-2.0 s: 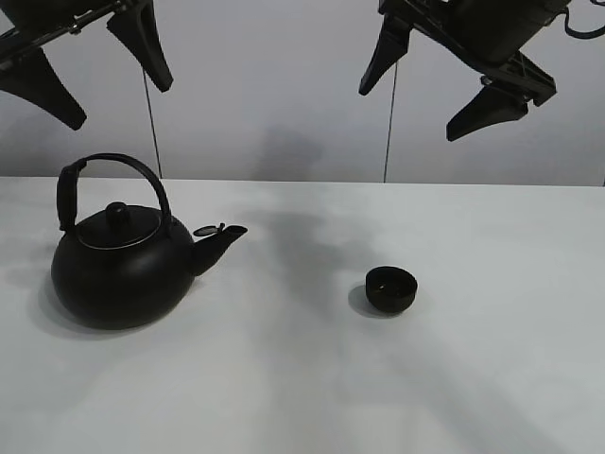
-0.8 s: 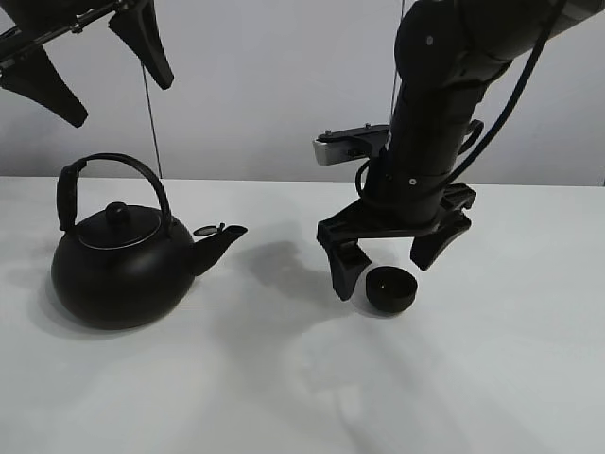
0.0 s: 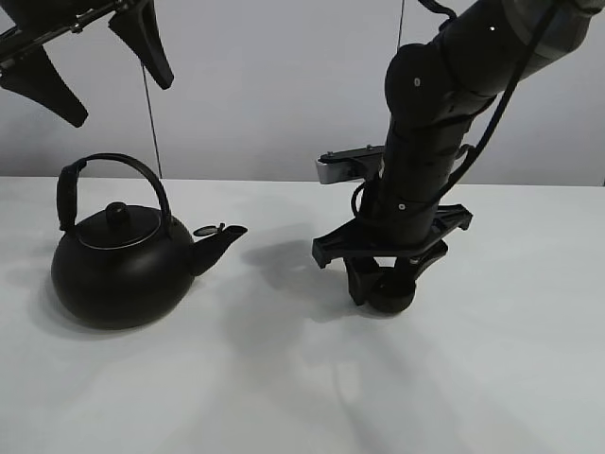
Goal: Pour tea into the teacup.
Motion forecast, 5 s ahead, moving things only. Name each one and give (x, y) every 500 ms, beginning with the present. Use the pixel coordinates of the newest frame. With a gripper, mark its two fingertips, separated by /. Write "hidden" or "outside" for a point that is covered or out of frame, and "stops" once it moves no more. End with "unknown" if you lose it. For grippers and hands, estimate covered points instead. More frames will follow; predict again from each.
small black teacup: (390, 289) (374, 283) (326, 272) (298, 273) (294, 279) stops
right gripper: (359, 302)/(403, 286) (343, 295)/(387, 279) (297, 285)/(339, 268) (270, 288)/(311, 270) (262, 295)/(309, 273) (256, 297)/(314, 270) (280, 280)/(350, 251) (457, 171)/(544, 149) outside outside outside

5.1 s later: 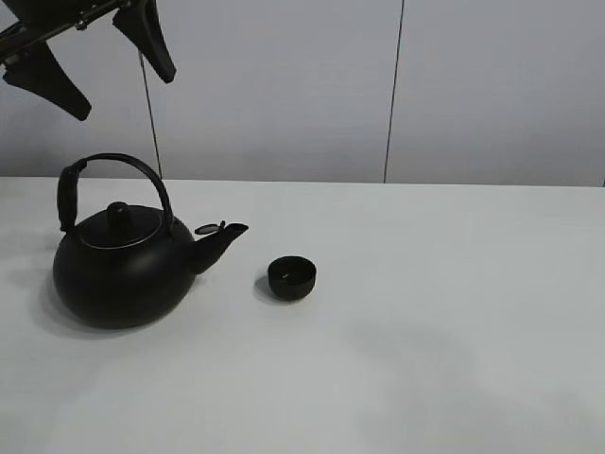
left gripper: (85, 116)/(169, 80) (85, 116)/(169, 80) (85, 116)/(169, 80) (61, 95)/(146, 67) (62, 83)/(98, 65) (65, 78)/(52, 69) (76, 192)/(53, 184) (85, 214)/(54, 206) (90, 201)/(64, 194) (92, 201)/(75, 195) (92, 201)/(83, 195)

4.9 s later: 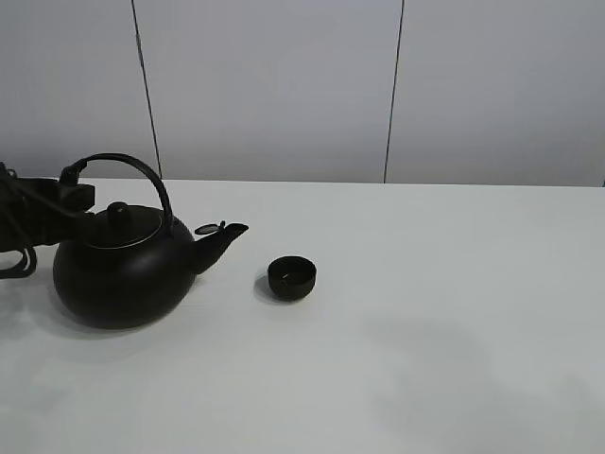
black teapot: (132, 255) (130, 254) (130, 252) (156, 231) (175, 217) (175, 221) (177, 217) (175, 227) (173, 235) stops
left gripper: (93, 201)/(83, 195) (90, 201)/(80, 194) (97, 192)/(89, 185) (125, 171)/(116, 164) (145, 157)/(137, 150) (145, 162)/(137, 155) (149, 158)/(141, 151) (152, 164)/(144, 157) (155, 169)/(147, 162) (160, 164)/(152, 157) (161, 167)/(153, 161)

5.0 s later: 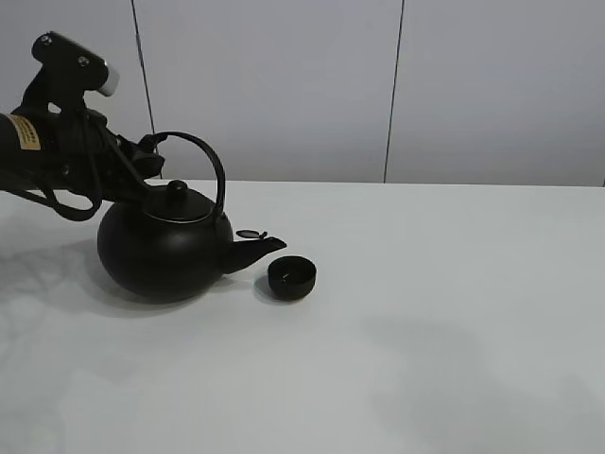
black teapot: (176, 234) (176, 232) (176, 232) (182, 233) (186, 233) (187, 233) (187, 233) (186, 231) (186, 229) (177, 228) (140, 221)
left gripper: (161, 167)/(153, 161) (162, 166)/(154, 160) (163, 166)/(155, 159) (169, 167)/(161, 161) (173, 167)/(165, 161) (175, 167)/(168, 160) (176, 166)/(168, 160) (176, 165)/(168, 158) (176, 164)/(168, 157) (158, 166)/(149, 160) (107, 163)/(97, 157)

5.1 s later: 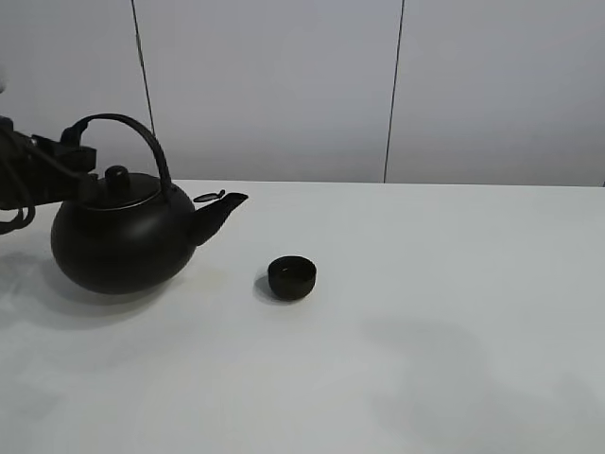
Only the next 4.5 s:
black teapot: (130, 219) (104, 263) (98, 272) (96, 275) stops
left gripper: (95, 163)/(85, 156) (65, 205)/(56, 199) (58, 212)/(48, 205) (68, 206)/(37, 203) (62, 167)/(22, 169) outside outside outside outside outside

